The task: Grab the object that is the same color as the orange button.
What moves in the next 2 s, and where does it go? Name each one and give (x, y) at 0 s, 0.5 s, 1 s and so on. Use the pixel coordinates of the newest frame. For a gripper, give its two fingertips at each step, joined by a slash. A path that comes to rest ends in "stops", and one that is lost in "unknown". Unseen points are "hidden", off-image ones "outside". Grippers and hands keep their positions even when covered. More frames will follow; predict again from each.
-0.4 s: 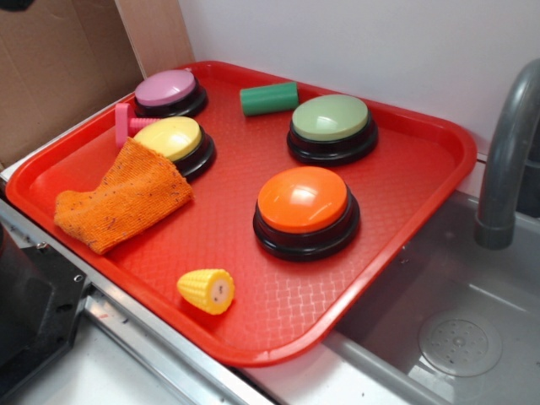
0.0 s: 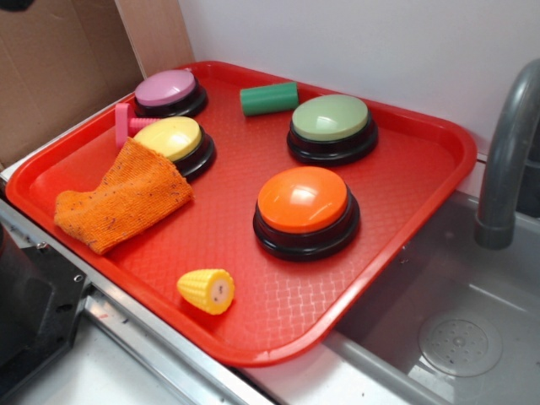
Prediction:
robot's right gripper: outside/(26, 16) (66, 111)/(112, 129) (100, 195)/(154, 210) (105, 211)/(153, 226) (114, 213)/(144, 223)

